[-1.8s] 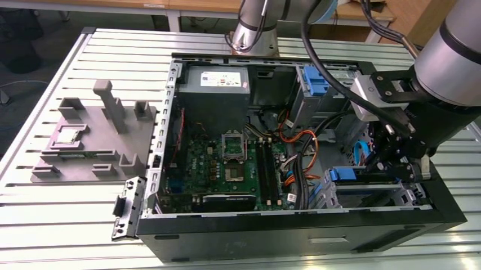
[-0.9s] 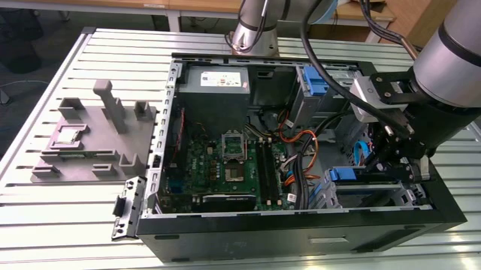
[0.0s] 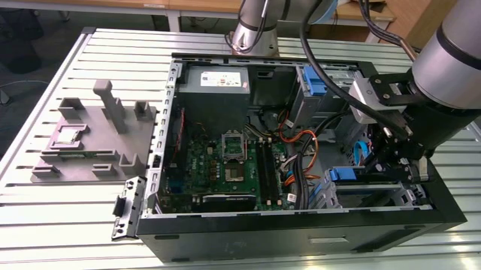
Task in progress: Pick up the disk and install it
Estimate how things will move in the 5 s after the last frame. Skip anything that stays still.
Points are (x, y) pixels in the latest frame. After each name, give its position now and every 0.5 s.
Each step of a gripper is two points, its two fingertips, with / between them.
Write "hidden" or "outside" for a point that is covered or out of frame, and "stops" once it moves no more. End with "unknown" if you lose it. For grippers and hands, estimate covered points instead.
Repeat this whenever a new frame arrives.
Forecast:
gripper: (375, 165)/(377, 169) (375, 166)/(376, 170) (374, 166)/(376, 170) (374, 166)/(376, 170) (373, 164)/(377, 173) (373, 163)/(378, 174) (375, 160)/(380, 172) (377, 158)/(382, 169) (379, 155)/(384, 167) stops

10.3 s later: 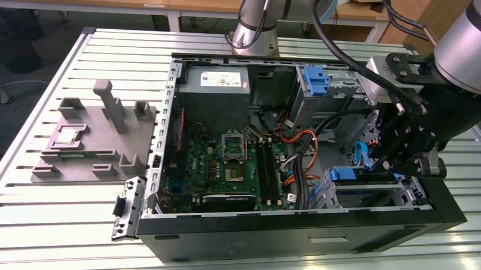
gripper: (380, 156)/(384, 168) (380, 156)/(384, 168) (381, 156)/(385, 167) (382, 154)/(386, 166) (382, 154)/(386, 165) (380, 151)/(384, 162) (379, 148)/(382, 159) (378, 146)/(382, 157) (378, 143)/(381, 154) (379, 141)/(382, 152) (381, 140)/(384, 150)

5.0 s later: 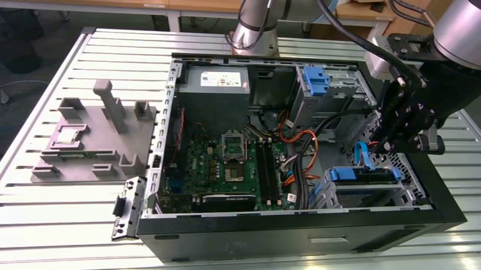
gripper: (381, 140)/(384, 150) (382, 139)/(385, 150) (384, 139)/(388, 149) (388, 138)/(392, 149) (389, 136)/(393, 146) (392, 135)/(396, 145) (396, 135)/(400, 145) (398, 135)/(403, 145) stops

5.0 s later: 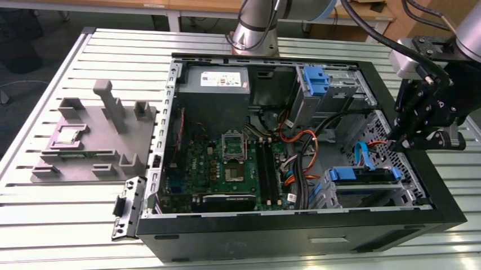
orange-wired power cable connector: (380, 146) (380, 145) (380, 145) (380, 145) (377, 145) (375, 145) (374, 146) (374, 149) (375, 151) stops
gripper: (398, 138)/(402, 148) (398, 139)/(402, 147) (399, 141)/(401, 145) (399, 141)/(401, 145) (394, 141)/(395, 145) (391, 142)/(392, 146) (391, 144)/(392, 148) (392, 147)/(393, 151) (393, 151)/(395, 155) (393, 153)/(395, 157) (393, 156)/(395, 160)

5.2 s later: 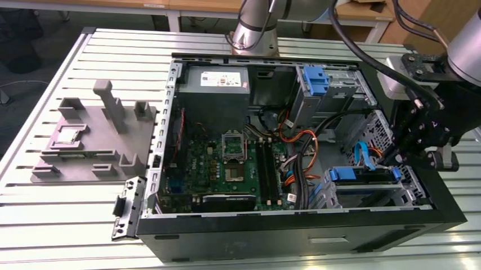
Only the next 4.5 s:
gripper: (393, 156)/(395, 161) (393, 159)/(395, 163) (393, 161)/(395, 165) (394, 162)/(395, 166) (394, 164)/(396, 168) (395, 166)/(397, 170) stops

